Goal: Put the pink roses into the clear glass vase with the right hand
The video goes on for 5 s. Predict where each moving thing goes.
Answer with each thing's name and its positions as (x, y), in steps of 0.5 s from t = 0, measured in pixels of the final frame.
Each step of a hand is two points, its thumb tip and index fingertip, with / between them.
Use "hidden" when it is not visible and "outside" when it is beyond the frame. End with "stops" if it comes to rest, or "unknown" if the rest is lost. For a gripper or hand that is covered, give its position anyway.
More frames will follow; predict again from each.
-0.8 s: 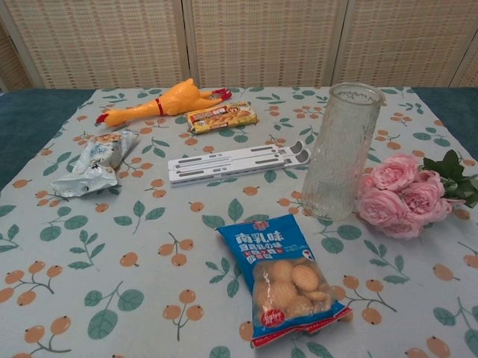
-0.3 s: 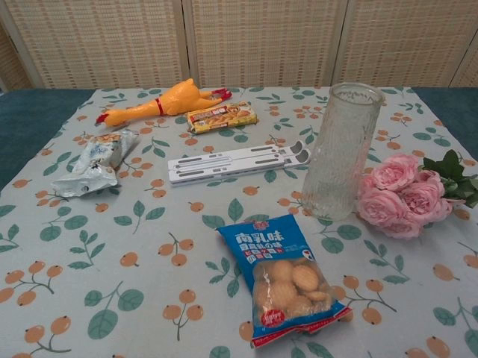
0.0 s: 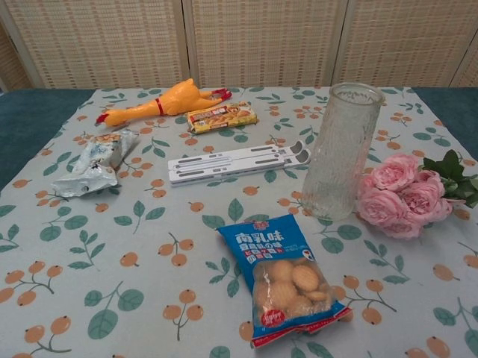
pink rose bouquet: (418, 194) (415, 195) (419, 199) (423, 196) (435, 127) (449, 34) (426, 12) (387, 14) (392, 15) (393, 15) (401, 25)
right robot hand: outside (431, 219)/(371, 169) (440, 219)/(386, 171) (446, 210)/(408, 166) outside outside outside outside outside outside (436, 42)/(421, 13)

